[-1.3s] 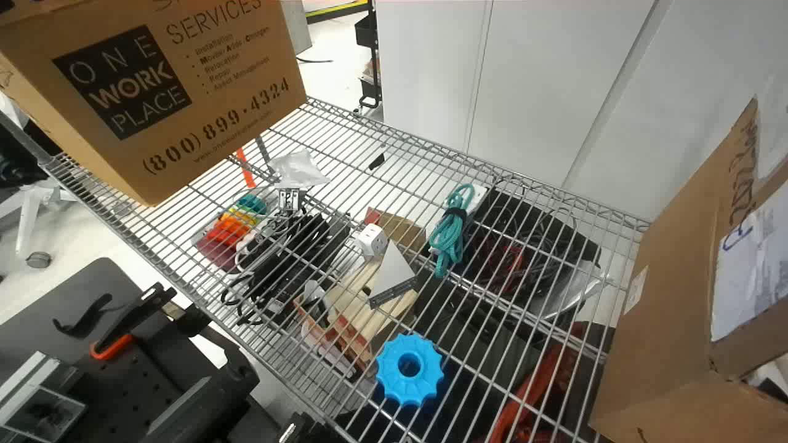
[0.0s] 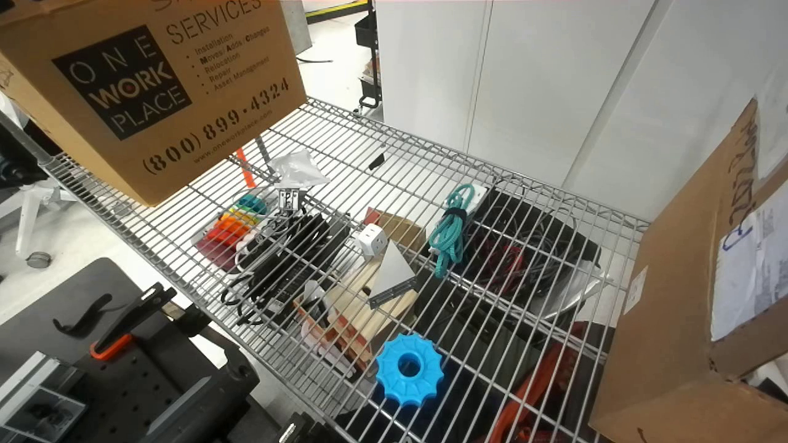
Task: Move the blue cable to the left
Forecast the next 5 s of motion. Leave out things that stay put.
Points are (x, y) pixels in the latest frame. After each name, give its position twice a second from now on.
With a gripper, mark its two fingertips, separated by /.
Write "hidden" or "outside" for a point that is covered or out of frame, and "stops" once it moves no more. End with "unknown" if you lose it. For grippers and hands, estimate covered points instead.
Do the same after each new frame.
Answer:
gripper: outside/(5, 4) outside/(19, 10) (171, 64)/(108, 50) (314, 170)/(235, 136) (331, 183)/(252, 149) (335, 199)/(257, 161) (418, 228)/(335, 192) (464, 226)/(390, 204) (477, 230)/(408, 211) (480, 236)/(411, 217) (493, 250)/(429, 233)

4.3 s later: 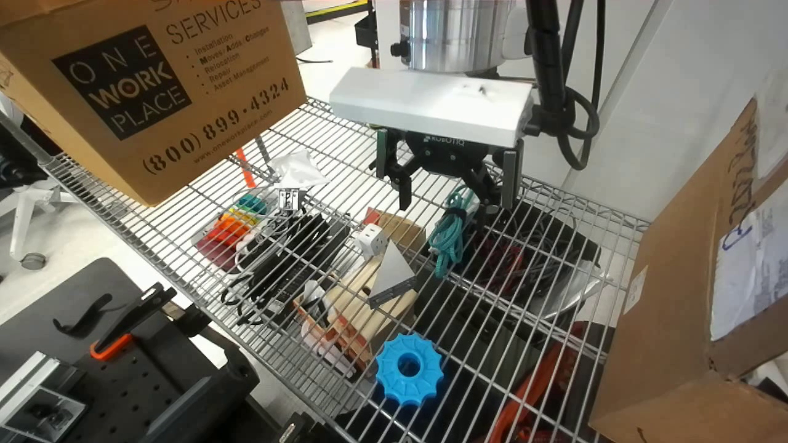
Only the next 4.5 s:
coiled blue-green cable: (452, 229) (452, 229) (452, 229) (452, 229) (454, 227) (447, 217) (419, 198) (391, 178) (365, 172) (354, 176)
gripper: (478, 228)/(409, 210) (486, 251)/(419, 232) (499, 235)/(438, 222) (482, 232)/(429, 221) (472, 242)/(439, 234) (468, 226)/(450, 223) (454, 202)/(436, 203) (406, 176)/(391, 180) (364, 175)/(352, 181) (351, 172)/(342, 181)

